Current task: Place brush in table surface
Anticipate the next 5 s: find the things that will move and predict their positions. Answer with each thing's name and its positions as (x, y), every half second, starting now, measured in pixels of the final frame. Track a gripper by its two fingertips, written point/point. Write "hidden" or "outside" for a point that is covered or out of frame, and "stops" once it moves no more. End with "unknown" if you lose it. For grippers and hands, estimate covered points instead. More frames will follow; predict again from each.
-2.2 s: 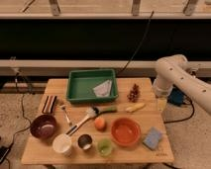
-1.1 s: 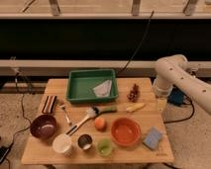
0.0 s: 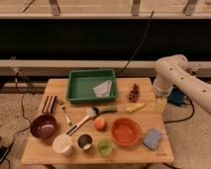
robot's right gripper: (157, 114)/(150, 95) (156, 115)/(148, 96) (139, 116)/(129, 97) (118, 118)/(105, 99) (102, 126)/(85, 108) (100, 128)/(83, 110) (97, 128)/(80, 111) (87, 123)/(71, 107) (86, 126)/(71, 112) (86, 127)/(72, 113) (90, 127)/(76, 114)

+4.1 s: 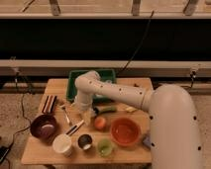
robot's right gripper: (85, 126)/(71, 112) (86, 127)/(72, 113) (90, 127)/(76, 114) (87, 123)/(82, 119) (84, 121)/(84, 120) (83, 117)/(81, 116) (87, 122)/(76, 113) (90, 124)/(77, 114) (91, 124)/(79, 115) (91, 125)/(80, 115) (88, 122)/(84, 119)

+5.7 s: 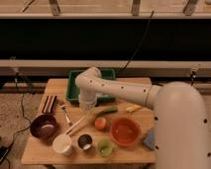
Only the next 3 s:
white and black dish brush: (83, 117) (80, 112) (79, 112) (80, 115) (81, 118) (82, 120) (79, 118)
robot's right gripper: (86, 118)/(85, 117) (82, 111)/(81, 110) (82, 110)/(81, 109) (82, 114)/(81, 113) (84, 119)/(80, 115) (89, 125)/(76, 115) (90, 126)/(74, 114)

